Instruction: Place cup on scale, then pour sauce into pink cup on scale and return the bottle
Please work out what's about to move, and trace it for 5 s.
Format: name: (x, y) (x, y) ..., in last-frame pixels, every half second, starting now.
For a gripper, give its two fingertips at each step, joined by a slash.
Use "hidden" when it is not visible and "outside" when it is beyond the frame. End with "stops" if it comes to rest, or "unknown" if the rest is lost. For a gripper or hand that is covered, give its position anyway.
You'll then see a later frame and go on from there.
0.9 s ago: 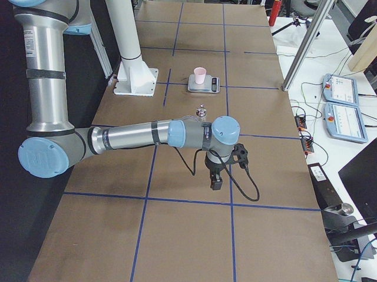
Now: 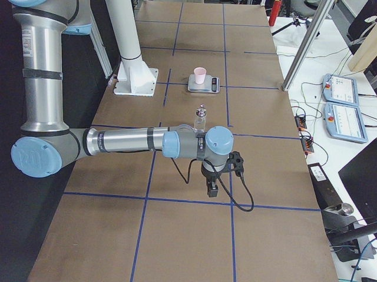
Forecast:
robot's right gripper: (206, 172)/(210, 193) (208, 175)/(210, 196) (207, 178)/(208, 198) (207, 179)/(207, 200) (207, 180)/(207, 200) (207, 180)/(207, 200) (207, 180)/(208, 200) (206, 181)/(207, 202) (208, 181)/(208, 202) (210, 179)/(210, 200) (210, 178)/(211, 199)

